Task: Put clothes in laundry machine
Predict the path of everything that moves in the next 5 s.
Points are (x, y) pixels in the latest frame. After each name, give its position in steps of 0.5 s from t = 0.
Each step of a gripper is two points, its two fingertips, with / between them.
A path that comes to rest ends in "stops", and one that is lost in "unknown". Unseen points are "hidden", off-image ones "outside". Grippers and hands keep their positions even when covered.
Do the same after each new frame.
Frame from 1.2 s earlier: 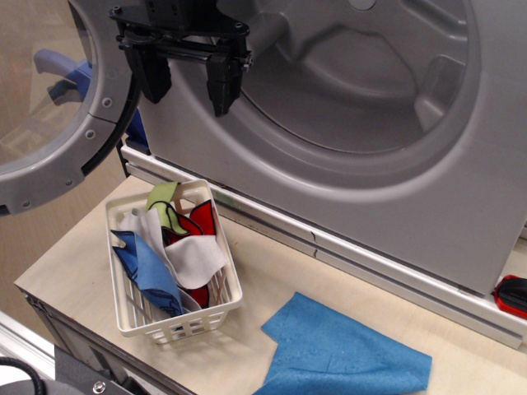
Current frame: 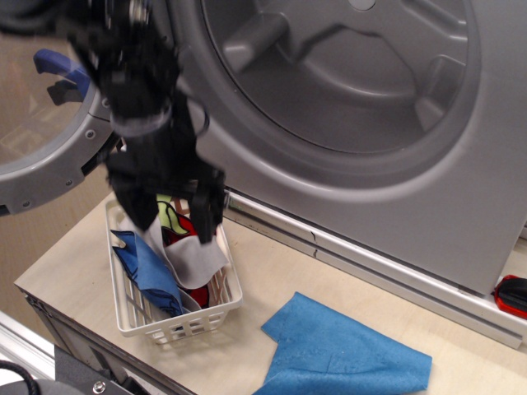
dark blue cloth: (148, 272) (148, 273) (148, 275) (148, 278) (140, 252) (184, 195) (249, 132) (294, 94) (295, 107) (301, 114) (309, 108)
light gray cloth: (176, 256) (176, 257) (175, 261) (173, 266) (164, 242) (209, 183) (275, 118) (319, 81) (329, 93) (350, 102) (355, 100)
green cloth: (166, 210) (166, 210) (166, 209) (166, 208) (163, 217) (159, 229) stops
black robot gripper: (142, 229)/(207, 243) (139, 264)/(199, 268) (142, 266)/(185, 271) (144, 269)/(172, 273) (143, 231)/(162, 236) (187, 168)/(205, 173) (251, 105)/(270, 109) (295, 67)/(316, 69) (294, 84)/(324, 88) (278, 91)/(335, 100) (271, 79)/(341, 86)

